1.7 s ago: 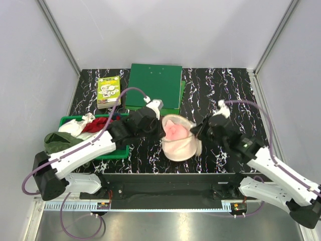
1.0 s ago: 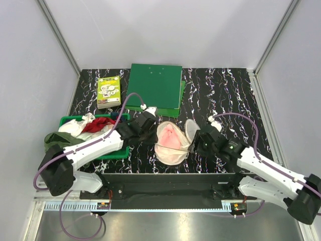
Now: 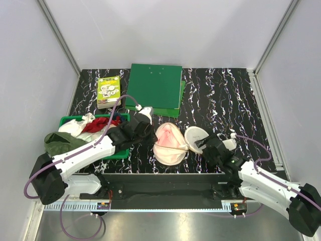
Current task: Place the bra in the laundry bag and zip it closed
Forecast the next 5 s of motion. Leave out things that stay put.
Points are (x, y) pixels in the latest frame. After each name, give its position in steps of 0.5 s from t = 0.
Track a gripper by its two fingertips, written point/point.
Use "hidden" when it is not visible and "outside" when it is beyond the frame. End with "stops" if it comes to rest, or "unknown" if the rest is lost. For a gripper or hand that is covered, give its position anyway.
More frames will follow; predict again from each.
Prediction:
round mesh laundry bag: (177, 143) (177, 143) (175, 144) (174, 146) (176, 147) (174, 148) (174, 143) (175, 143) (174, 144) (174, 146) (171, 148)
pink bra: (168, 140) (169, 140) (169, 141) (170, 141) (172, 144) (166, 147) (166, 144) hidden hidden hidden hidden
robot's left gripper: (157, 139)/(157, 139) (156, 136)/(169, 143) (185, 138)/(196, 150) (197, 136)/(204, 144) (199, 140)/(200, 141) (181, 134)/(181, 134) (176, 132)/(176, 132) (174, 134)/(174, 134) (162, 134)/(174, 135) (165, 135)/(165, 135) (162, 139)/(162, 139)
robot's right gripper: (196, 142)/(204, 153) (204, 135)/(204, 135) (201, 137)/(201, 137) (201, 138)/(201, 138) (201, 136)/(201, 136) (195, 135)/(207, 141) (185, 149)/(195, 153) (183, 143)/(188, 144) (181, 144)/(181, 144) (179, 150)/(183, 150) (184, 148)/(193, 156)

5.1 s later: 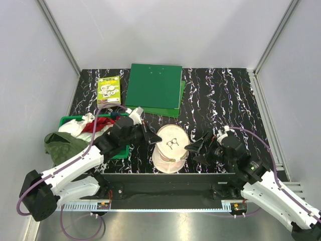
round mesh laundry bag: (171, 149) (171, 149) (171, 150) (172, 152) (172, 152) (172, 152) (173, 151) (173, 149) (179, 142) (183, 141) (185, 146)
robot's left gripper: (161, 139)/(161, 139) (160, 139)/(160, 139) (145, 138)/(154, 137) (165, 151)/(169, 156) (173, 153)/(176, 157) (174, 155)/(176, 159) (172, 153)/(174, 157) (172, 152)/(172, 152) (160, 147)/(160, 147) (163, 145)/(163, 145) (176, 148)/(176, 148)
robot's right gripper: (185, 148)/(193, 157) (178, 154)/(184, 163) (176, 153)/(176, 153) (177, 151)/(177, 152) (177, 151)/(177, 151) (178, 150)/(178, 151) (178, 150)/(178, 151) (179, 151)/(179, 151) (189, 147)/(189, 147) (189, 138)/(194, 141) (192, 148)/(199, 157)

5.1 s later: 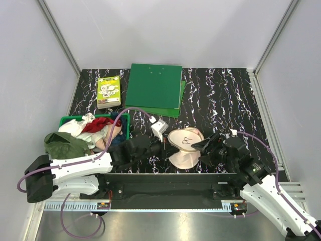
round mesh laundry bag: (186, 148) (188, 149) (183, 145) (176, 141) (173, 139) (174, 140) (178, 138) (175, 132) (174, 135) (173, 134) (167, 135)
robot's left gripper: (179, 149)/(179, 149) (185, 152)/(185, 152) (161, 141)/(161, 141) (161, 144)/(161, 144) (172, 150)/(172, 150) (175, 151)/(175, 151) (152, 145)/(152, 145) (154, 145)/(161, 149) (162, 145)/(169, 151) (168, 145)/(168, 145) (164, 143)/(164, 143)
robot's right gripper: (192, 146)/(198, 157) (193, 146)/(194, 148) (193, 146)/(193, 146) (174, 124)/(174, 124) (186, 130)/(199, 134) (176, 143)/(183, 148) (183, 137)/(183, 137) (177, 129)/(177, 129) (176, 132)/(176, 132) (176, 132)/(176, 132) (172, 128)/(175, 130)

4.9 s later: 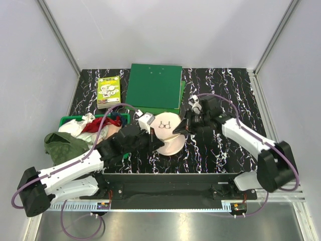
round mesh laundry bag: (168, 134) (167, 141) (171, 142) (171, 136) (168, 136) (171, 139) (169, 138) (163, 136) (162, 136) (162, 136) (169, 135)
robot's left gripper: (163, 143)/(163, 143) (169, 147)/(169, 147) (175, 151)/(175, 151) (152, 141)/(152, 141) (167, 146)/(167, 146) (173, 149)/(173, 149) (154, 143)/(154, 143) (163, 148)/(163, 148) (167, 146)/(167, 146) (167, 147)/(167, 147) (156, 143)/(156, 143)
robot's right gripper: (174, 132)/(174, 132) (180, 134)/(191, 139) (176, 141)/(177, 142) (179, 136)/(179, 136) (177, 124)/(191, 127) (177, 141)/(186, 147) (180, 137)/(180, 137) (173, 119)/(180, 121) (173, 137)/(184, 141) (169, 134)/(170, 135) (180, 137)/(180, 137)

